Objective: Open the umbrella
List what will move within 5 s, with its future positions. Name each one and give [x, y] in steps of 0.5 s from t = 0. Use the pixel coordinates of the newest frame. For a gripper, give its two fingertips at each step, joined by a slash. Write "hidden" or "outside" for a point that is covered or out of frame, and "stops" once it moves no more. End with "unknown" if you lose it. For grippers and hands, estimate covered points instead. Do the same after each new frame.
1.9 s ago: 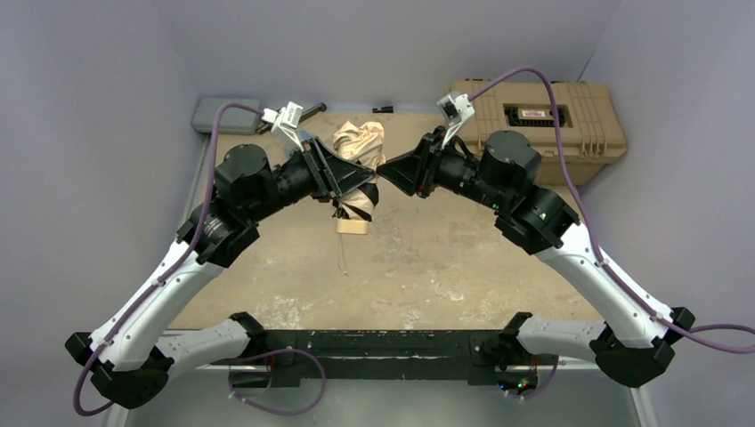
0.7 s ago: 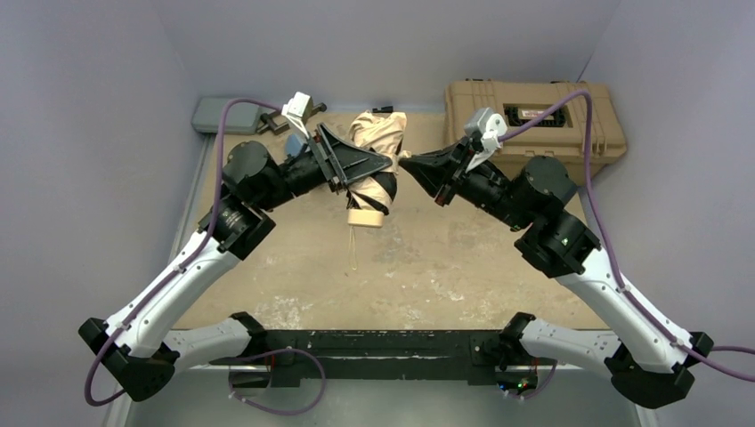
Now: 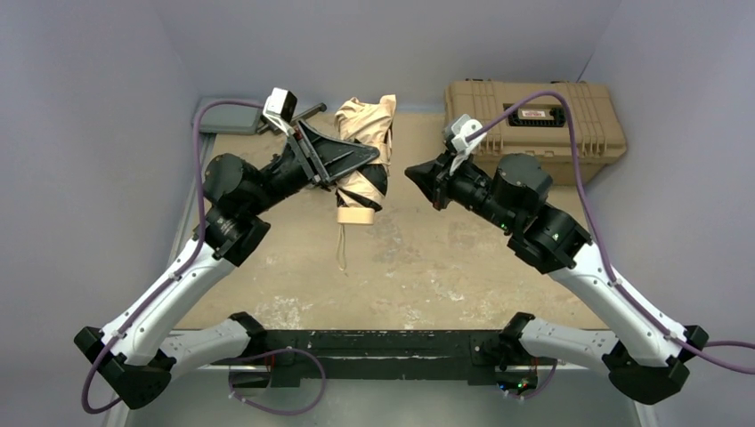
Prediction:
beige and black folding umbrella: [363, 156] [361, 146] [360, 134] [361, 129] [362, 126] [365, 125] [374, 119] [309, 109] [350, 130] [376, 159] [388, 157]
robot's left gripper: [379, 152]/[376, 149] [377, 141]/[376, 139] [375, 130]/[374, 127] [377, 126]/[375, 123] [379, 122]/[377, 119] [382, 125]/[378, 122] [391, 117]/[385, 112] [314, 110]/[298, 112] [367, 129]/[357, 129] [392, 160]/[388, 159] [407, 159]/[404, 159]
robot's right gripper: [407, 168]/[407, 168] [407, 169]/[430, 140] [385, 127]/[405, 107] [386, 113]/[401, 99] [389, 106]/[389, 106] [392, 115]/[392, 115] [399, 126]/[399, 126] [387, 182]/[387, 182] [409, 129]/[440, 105] [385, 109]/[413, 87] [372, 129]/[384, 112]

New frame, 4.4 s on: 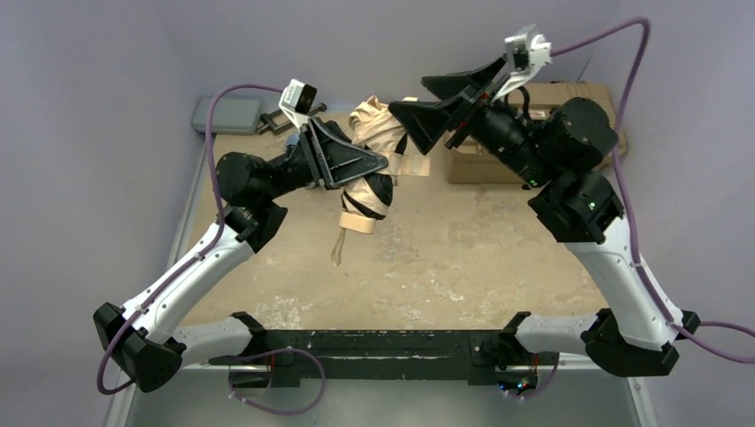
beige and black folding umbrella: [374, 159] [388, 156] [389, 164] [395, 166] [403, 160] [409, 152] [412, 147] [417, 162] [423, 222] [392, 354] [399, 359]
robot's left gripper: [390, 158]/[386, 158] [406, 159]/[403, 159] [409, 163]/[406, 164] [369, 162]/[396, 164] [340, 181]/[378, 197] [374, 183]/[406, 207] [390, 176]/[409, 189] [394, 186]/[408, 197] [386, 246]/[392, 257] [365, 233]/[365, 233] [350, 229]/[369, 234]
robot's right gripper: [393, 101]/[422, 78] [371, 130]/[385, 111] [381, 123]/[385, 119] [385, 126]/[392, 124] [416, 98]/[425, 98] [411, 95]/[418, 96] [406, 102]/[414, 104] [410, 105]/[417, 106] [445, 57]/[445, 57] [426, 66]/[441, 72] [405, 237]/[433, 236]

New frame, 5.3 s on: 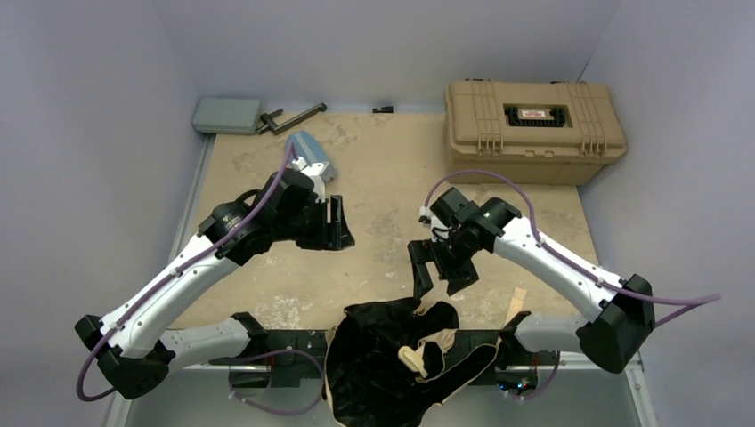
beige and black folding umbrella: [399, 359] [396, 352] [383, 320] [378, 290] [378, 287] [379, 288] [385, 227] [378, 195] [382, 189] [407, 167] [423, 155]
robot's left gripper: [334, 239]/[352, 240] [336, 243]/[353, 244] [325, 237]/[341, 239] [318, 223]/[337, 225] [332, 265]/[353, 267] [344, 271]/[363, 273] [361, 284]/[376, 286] [365, 244]/[386, 244] [363, 223]/[381, 224] [380, 227]/[384, 226] [349, 259]/[353, 260]
robot's right gripper: [416, 296]/[446, 293] [413, 309]/[415, 309] [391, 237]/[391, 237] [386, 171]/[414, 173] [391, 263]/[421, 263] [394, 294]/[394, 294] [385, 207]/[385, 207] [375, 169]/[375, 169] [375, 166]/[375, 166] [405, 138]/[405, 138] [433, 88]/[433, 88]

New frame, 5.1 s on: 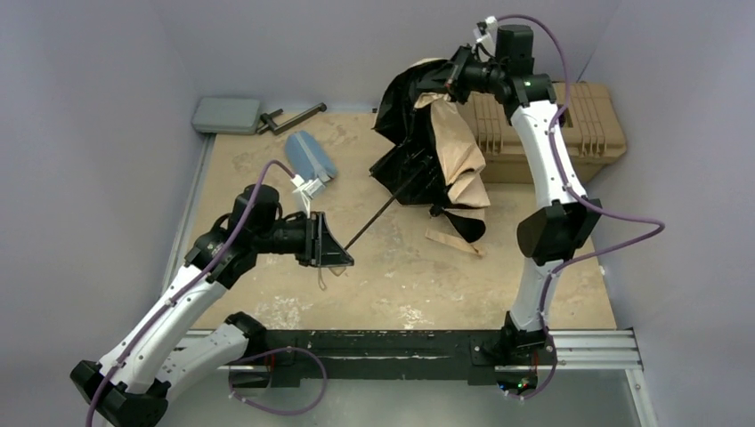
beige and black folding umbrella: [426, 153] [332, 144] [382, 143] [368, 147] [358, 151] [354, 147] [353, 140] [352, 136] [347, 136] [343, 140] [343, 129]
robot's left gripper: [349, 259]/[353, 260] [345, 235]/[364, 245] [350, 219]/[373, 224] [372, 223]/[379, 222] [365, 204]/[371, 195] [378, 188]/[382, 179] [377, 187]/[381, 179] [367, 198]/[383, 183] [365, 192]/[365, 192] [361, 189]/[361, 189] [365, 179]/[366, 178]
robot's right gripper: [418, 86]/[418, 86] [361, 111]/[361, 111] [366, 99]/[366, 99] [364, 94]/[365, 96] [410, 108]/[436, 126] [378, 133]/[389, 147] [349, 147]/[356, 155] [345, 147]/[345, 147] [344, 150]/[344, 150] [355, 142]/[367, 153] [345, 135]/[349, 139]

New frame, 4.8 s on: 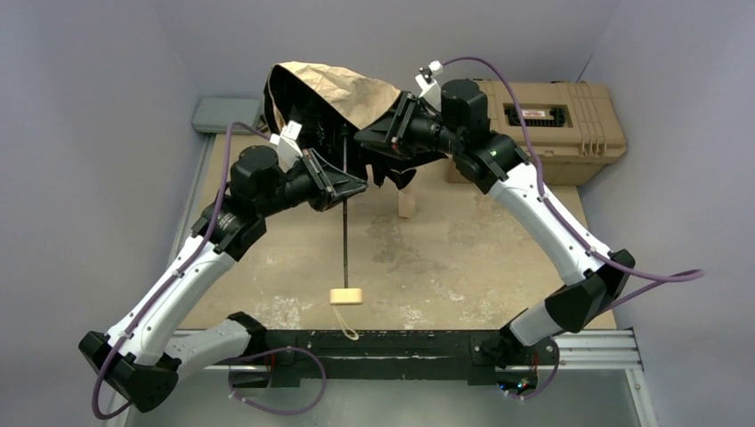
beige and black folding umbrella: [347, 134] [337, 123] [337, 122] [334, 121] [344, 97] [328, 73] [340, 62] [350, 57] [335, 63] [328, 67] [334, 66]
robot's left gripper: [365, 183]/[365, 183] [361, 178]/[361, 178] [363, 178]/[364, 178] [363, 184]/[364, 184] [372, 173]/[373, 172] [373, 153]/[374, 152] [373, 150]/[374, 150] [338, 210]/[365, 213] [347, 163]/[375, 165] [371, 135]/[380, 139] [384, 133]/[391, 135]
robot's right gripper: [357, 135]/[362, 140] [335, 125]/[341, 128] [339, 125]/[343, 126] [336, 135]/[341, 136] [350, 104]/[355, 106] [335, 78]/[340, 79] [328, 55]/[332, 57] [387, 55]/[390, 58] [367, 64]/[370, 66] [352, 76]/[355, 77] [353, 82]/[355, 84]

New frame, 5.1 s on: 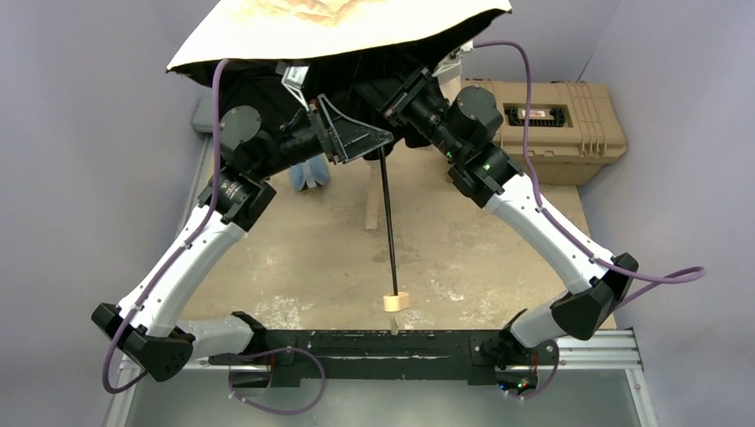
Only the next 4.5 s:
beige and black folding umbrella: [337, 65] [337, 74] [333, 84] [329, 90] [310, 78] [291, 54] [344, 32] [406, 33] [369, 45] [346, 55]
robot's left gripper: [386, 132]/[391, 133] [387, 134]/[387, 134] [371, 144]/[371, 144] [370, 145]/[370, 145] [363, 132]/[363, 132] [351, 116]/[351, 116] [347, 108]/[347, 108] [350, 187]/[376, 186] [327, 130]/[356, 136] [335, 112]/[360, 116]
robot's right gripper: [353, 81]/[356, 83] [357, 79]/[361, 83] [363, 107]/[375, 113] [351, 117]/[357, 119] [341, 93]/[343, 94] [323, 55]/[325, 56] outside [388, 12]/[388, 13] [348, 17]/[349, 18] [328, 36]/[328, 36]

